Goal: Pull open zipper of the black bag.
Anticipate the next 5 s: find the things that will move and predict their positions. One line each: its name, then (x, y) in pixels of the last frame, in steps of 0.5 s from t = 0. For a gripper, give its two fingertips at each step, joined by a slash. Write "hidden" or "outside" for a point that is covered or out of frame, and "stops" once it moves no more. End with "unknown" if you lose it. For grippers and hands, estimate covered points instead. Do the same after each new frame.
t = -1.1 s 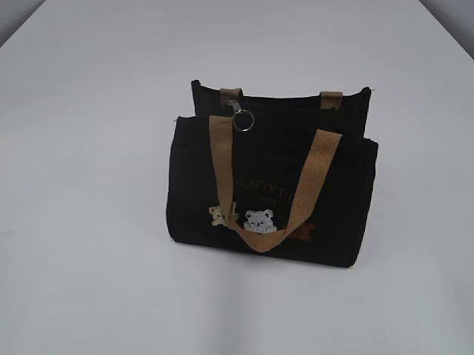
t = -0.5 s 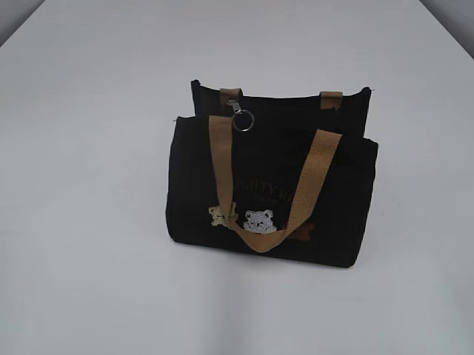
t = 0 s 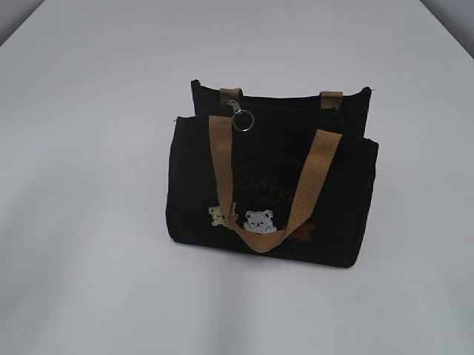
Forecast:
black tote bag: (271, 175) (275, 174) (279, 173) (281, 174) (281, 174) (281, 174) (281, 174) (281, 176) (283, 177) stops
metal zipper pull with ring: (241, 116) (245, 115) (249, 113) (252, 114) (253, 113) (253, 112) (254, 111) (256, 111) (257, 114) (258, 116) (264, 118)
robot's left gripper: outside (143, 147)/(156, 162) (181, 139)/(192, 156) (205, 141)/(212, 155) (216, 150)/(218, 153) stops
robot's right gripper: outside outside outside (442, 173)/(471, 148) (258, 127)/(274, 102) (250, 128)/(262, 105) (250, 130)/(260, 113) (253, 125)/(257, 120) (251, 127)/(257, 120) (257, 121)/(260, 119) (258, 117)/(262, 114)

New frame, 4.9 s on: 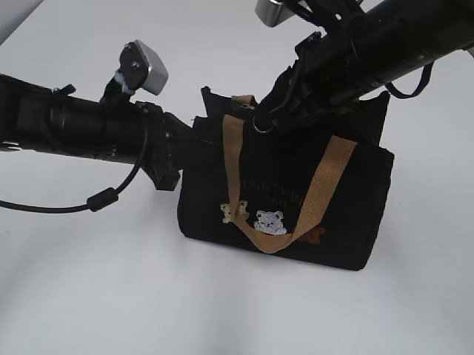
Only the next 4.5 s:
metal zipper pull with ring: (258, 118) (282, 115) (316, 116) (365, 124) (358, 123) stops
robot's left gripper: (218, 150)/(219, 154) (217, 150)/(219, 154) (217, 150)/(218, 153) (213, 150)/(218, 156) (163, 153)/(178, 161) (28, 192)/(48, 202) outside stops
robot's right gripper: (257, 118)/(263, 113) (261, 114)/(261, 114) (327, 115)/(327, 115) (380, 131)/(392, 131) (429, 145)/(460, 144) outside outside stops

